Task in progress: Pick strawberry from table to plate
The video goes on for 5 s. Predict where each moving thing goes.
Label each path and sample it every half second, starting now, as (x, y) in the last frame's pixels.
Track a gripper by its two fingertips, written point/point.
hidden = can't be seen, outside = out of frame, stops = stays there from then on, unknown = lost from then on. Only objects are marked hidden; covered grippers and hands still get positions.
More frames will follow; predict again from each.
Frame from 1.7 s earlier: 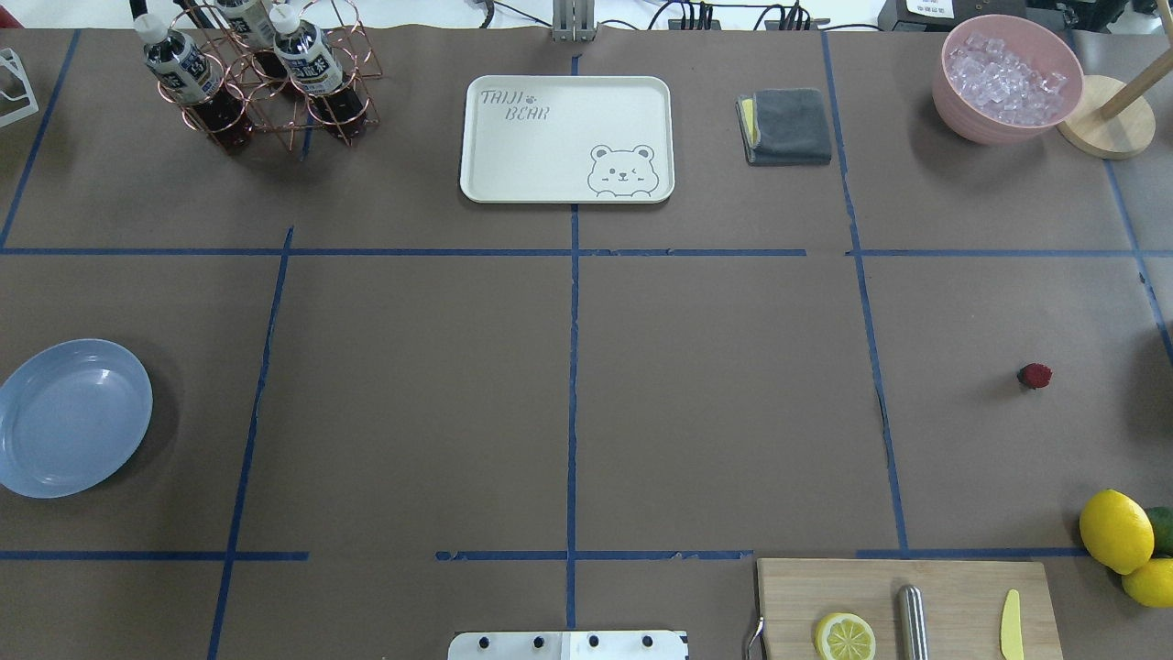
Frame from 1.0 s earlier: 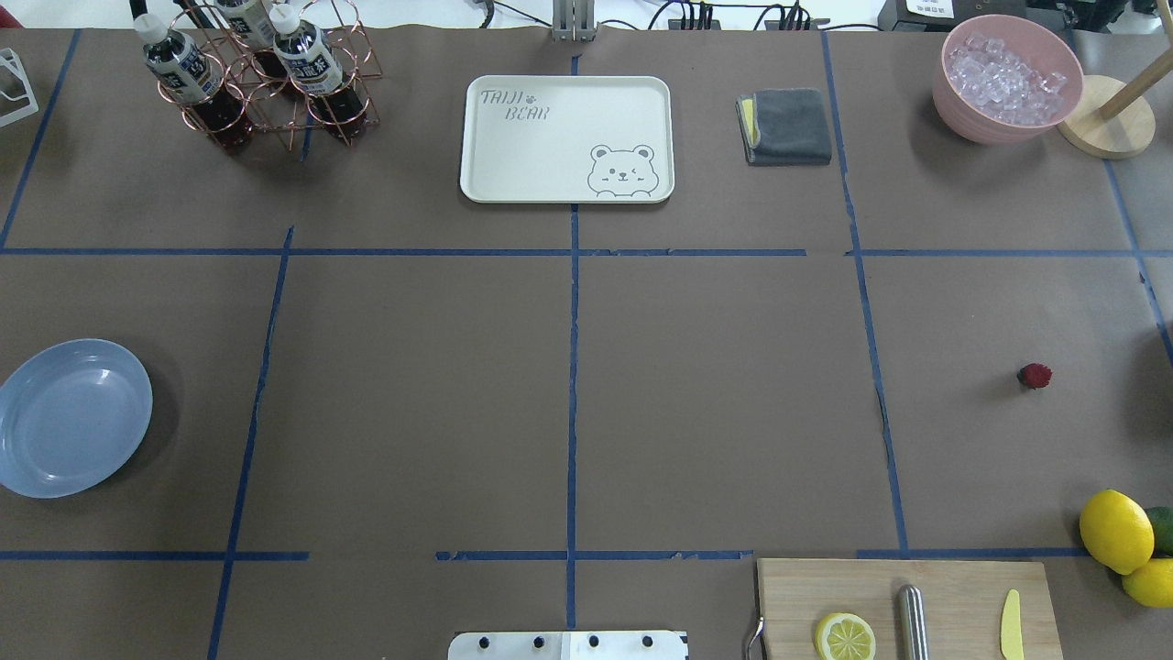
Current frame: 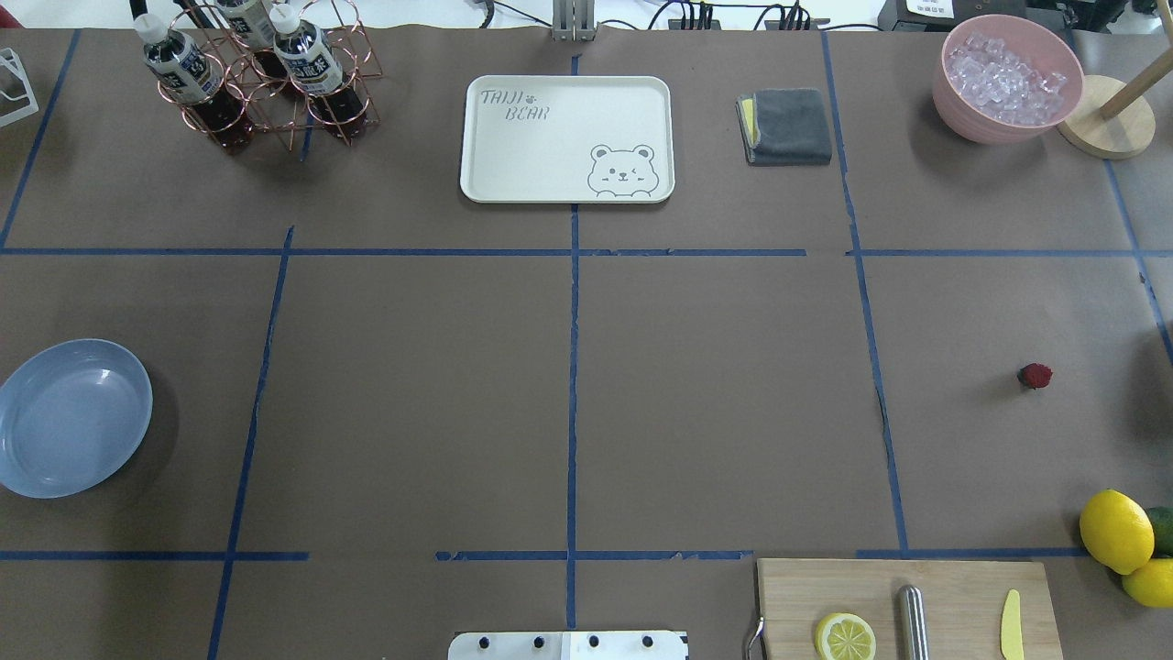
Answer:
blue plate: (73, 418) (73, 418) (73, 418) (75, 418) (77, 418) (70, 417) (78, 405) (169, 340) (266, 271) (391, 287) (532, 358)
robot's left gripper: outside outside/(0, 383) outside/(29, 400) outside/(27, 404) (3, 405)/(18, 406) (2, 409)/(8, 410) outside/(2, 401) (25, 316)/(29, 316) (174, 263)/(178, 261) (375, 314)/(378, 312) (473, 395)/(476, 393)

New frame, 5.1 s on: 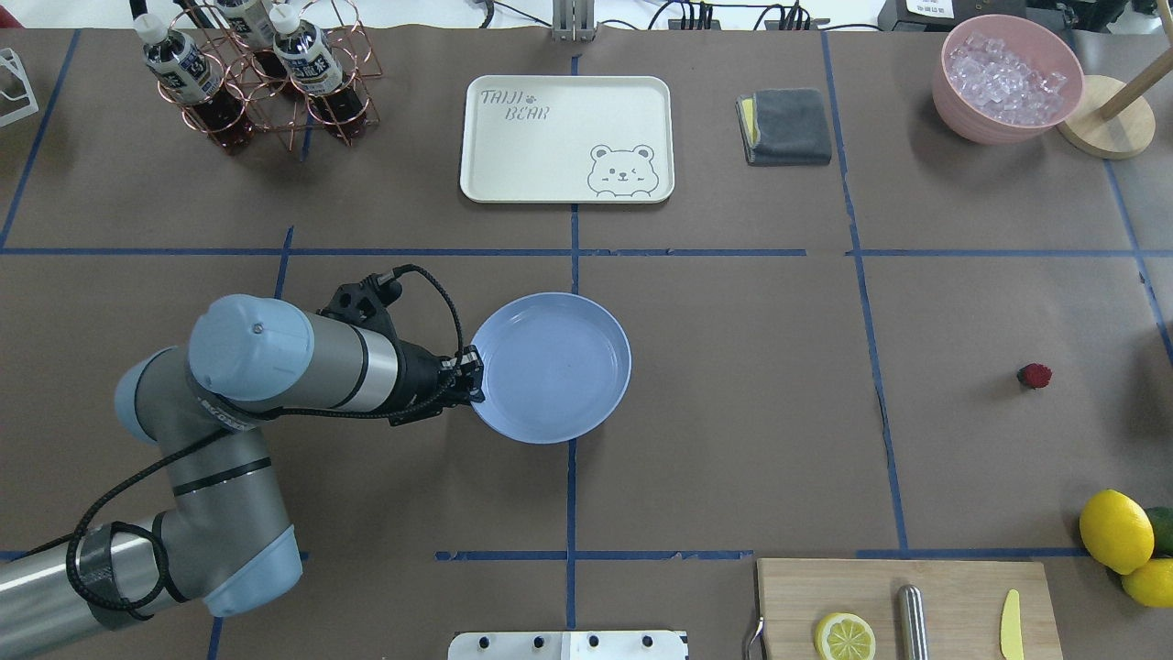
blue plate: (550, 367) (561, 383) (570, 394) stops
robot's left gripper: (476, 401)/(479, 399) (491, 418)/(496, 416) (461, 420)/(507, 394) (405, 339)/(465, 308) (319, 258)/(390, 234) (226, 208)/(305, 197) (153, 199)/(234, 198) stops
robot's right gripper: outside outside outside outside (1135, 215)/outside (1068, 265)/(1129, 270) (1022, 325)/(1085, 326) (997, 354)/(1059, 353) (1002, 364)/(1060, 364) (1008, 367)/(1044, 366) (1012, 364)/(1033, 364)

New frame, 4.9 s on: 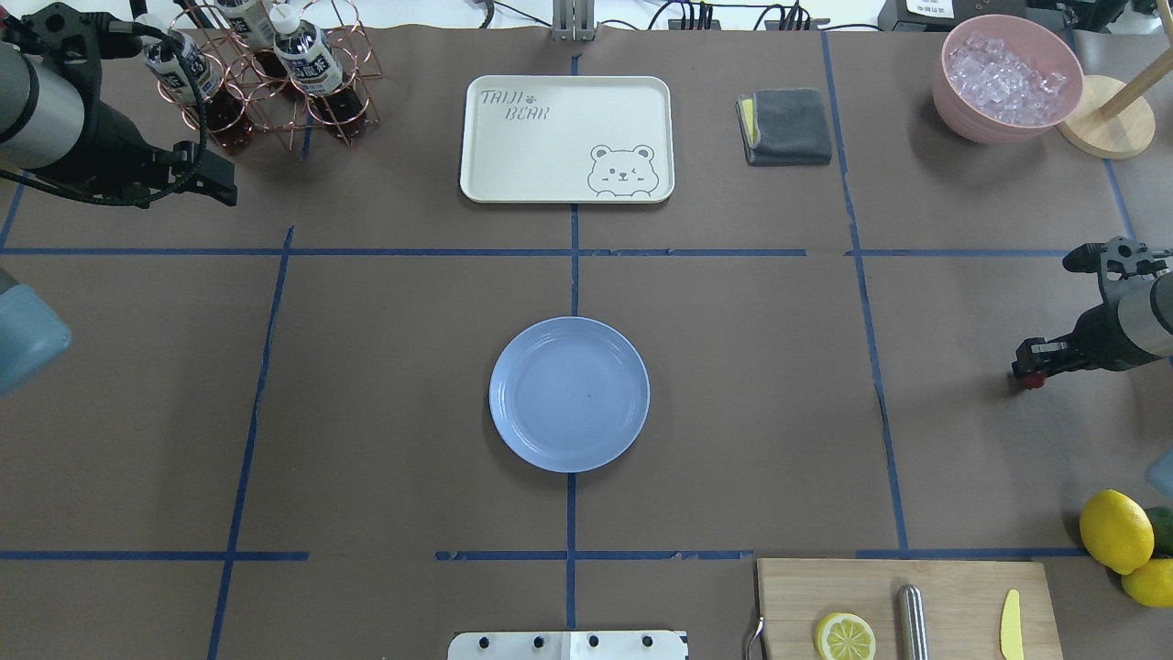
red strawberry: (1032, 376) (1011, 363) (887, 311) (752, 343) (617, 378) (596, 383) (582, 387) (568, 391) stops
robot's left gripper: (152, 198)/(232, 198) (140, 196)/(221, 202) (77, 178)/(157, 197) (9, 157)/(90, 182) outside/(80, 182) outside/(80, 183) (0, 158)/(81, 182) (2, 157)/(82, 181) outside/(77, 176) outside/(62, 164) outside
robot's right gripper: (1014, 366)/(1034, 365) (983, 346)/(1004, 345) (876, 300)/(897, 302) (713, 324)/(736, 328) (609, 363)/(632, 367) (573, 375)/(596, 379) (566, 376)/(588, 380) (557, 375)/(579, 379) (549, 375)/(592, 382) (573, 334)/(644, 348) (715, 262)/(793, 264)

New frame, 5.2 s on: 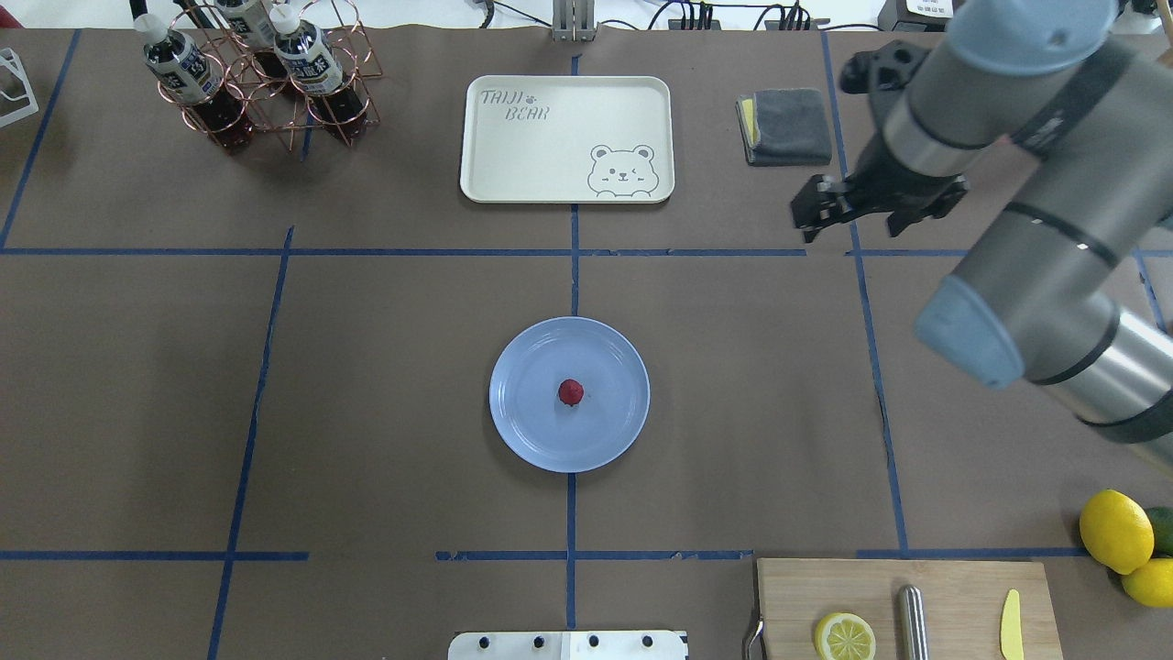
robot's right gripper: (798, 235)/(875, 231) (1048, 224)/(1122, 209) outside outside outside outside outside outside stops

